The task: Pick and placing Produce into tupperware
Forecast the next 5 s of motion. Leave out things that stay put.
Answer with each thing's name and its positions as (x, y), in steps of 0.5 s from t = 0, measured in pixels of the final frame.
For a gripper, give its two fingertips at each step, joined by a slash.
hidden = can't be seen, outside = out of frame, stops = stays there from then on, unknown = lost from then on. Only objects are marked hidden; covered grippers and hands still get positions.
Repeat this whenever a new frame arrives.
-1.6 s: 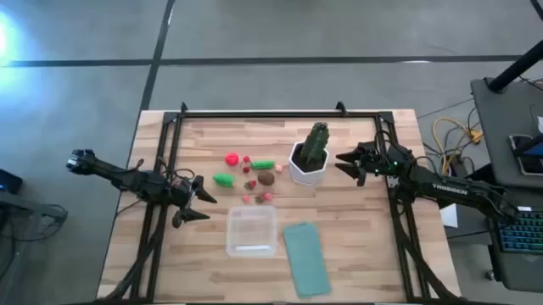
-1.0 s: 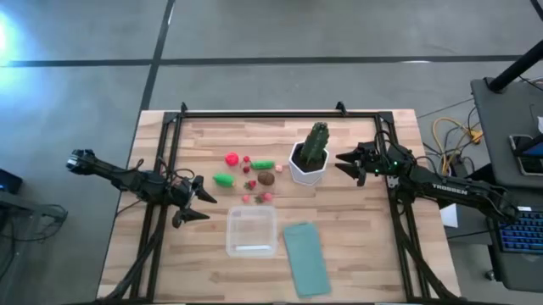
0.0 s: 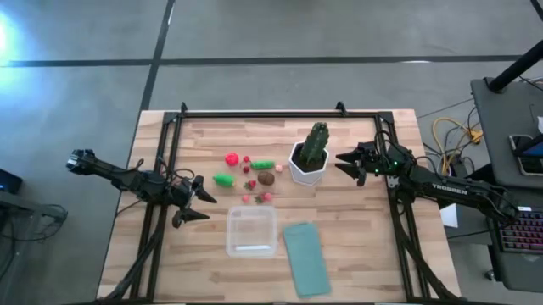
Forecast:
robot's left gripper: (217, 204)/(211, 218) (217, 204)/(211, 218) (217, 204)/(211, 218) (217, 197)/(211, 209) (197, 171)/(183, 182) (200, 149)/(208, 162) (206, 157)/(211, 174) (219, 180)/(220, 194) (217, 157)/(220, 171) (218, 168)/(227, 176) (221, 171)/(228, 180)

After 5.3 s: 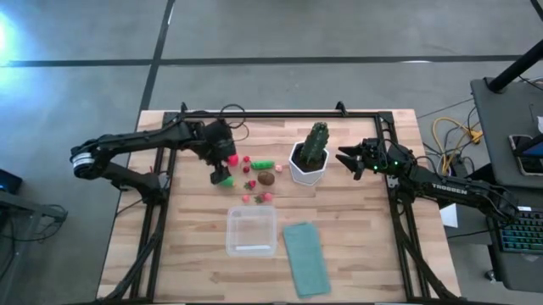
green toy vegetable: (224, 180) (224, 180) (224, 180) (224, 180) (224, 180) (224, 180) (224, 180) (224, 180) (224, 180) (225, 180) (235, 190)
robot's left gripper: (229, 161)/(231, 174) (232, 156)/(232, 171) (236, 152)/(235, 167) (237, 151)/(241, 164) (237, 150)/(244, 161) (228, 165)/(232, 177) (227, 169)/(222, 183) (227, 174)/(223, 187) (226, 175)/(223, 188) (227, 175)/(226, 185) (231, 171)/(232, 182)

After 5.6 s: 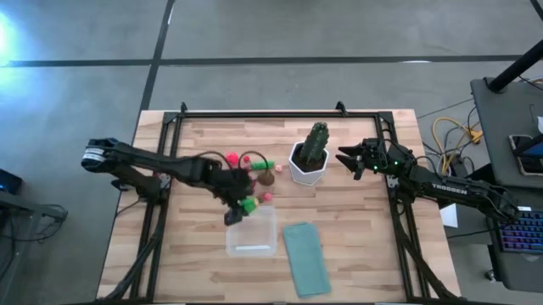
green toy vegetable: (247, 203) (246, 220) (255, 222) (250, 220) (246, 218) (245, 221) stops
robot's left gripper: (248, 203)/(248, 214) (248, 217)/(247, 229) (254, 214)/(255, 229) (246, 182)/(250, 196) (226, 143)/(230, 155) (231, 153)/(231, 165) (232, 142)/(233, 154) (230, 136)/(236, 147) (237, 143)/(238, 149) (227, 134)/(228, 143) (231, 151)/(229, 163)

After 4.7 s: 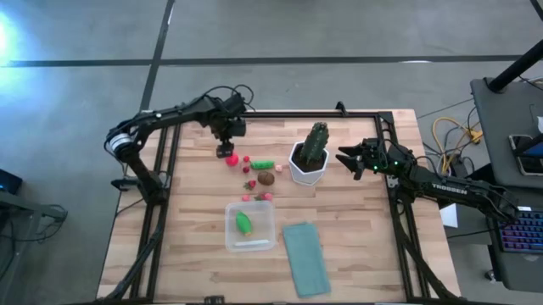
red toy tomato: (232, 158) (232, 158) (232, 158) (231, 158) (231, 158) (231, 158) (234, 185) (237, 212) (245, 231) (242, 236) (239, 239)
robot's left gripper: (231, 137)/(231, 149) (235, 150)/(233, 163) (236, 153)/(234, 165) (227, 156)/(225, 169) (227, 156)/(225, 166) (230, 154)/(229, 164) (235, 160)/(235, 171) (238, 207)/(236, 219) (244, 230)/(242, 242) (241, 230)/(242, 245) (241, 207)/(243, 221)

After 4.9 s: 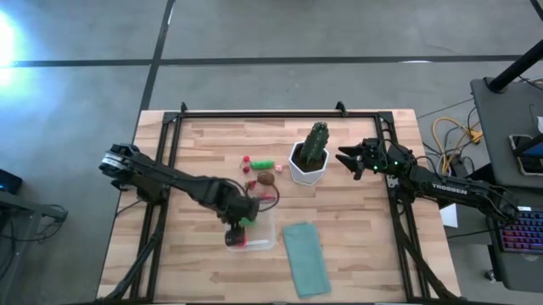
robot's left gripper: (240, 217)/(242, 233) (241, 170)/(241, 182) (236, 148)/(240, 157) (246, 150)/(247, 160) (243, 155)/(244, 164) (247, 152)/(248, 162) (247, 154)/(249, 161) (245, 157)/(246, 161) (245, 157)/(246, 161) (245, 154)/(246, 158) (241, 176)/(240, 180)

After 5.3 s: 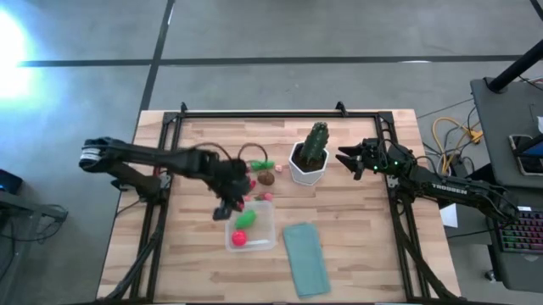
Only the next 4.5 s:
small red berry: (241, 205) hidden (249, 233) stops
robot's left gripper: (243, 204)/(242, 209) (244, 217)/(244, 223) (238, 198)/(238, 210) (237, 177)/(236, 185) (245, 186)/(243, 192) (247, 197)/(245, 203) (248, 193)/(247, 199) stops

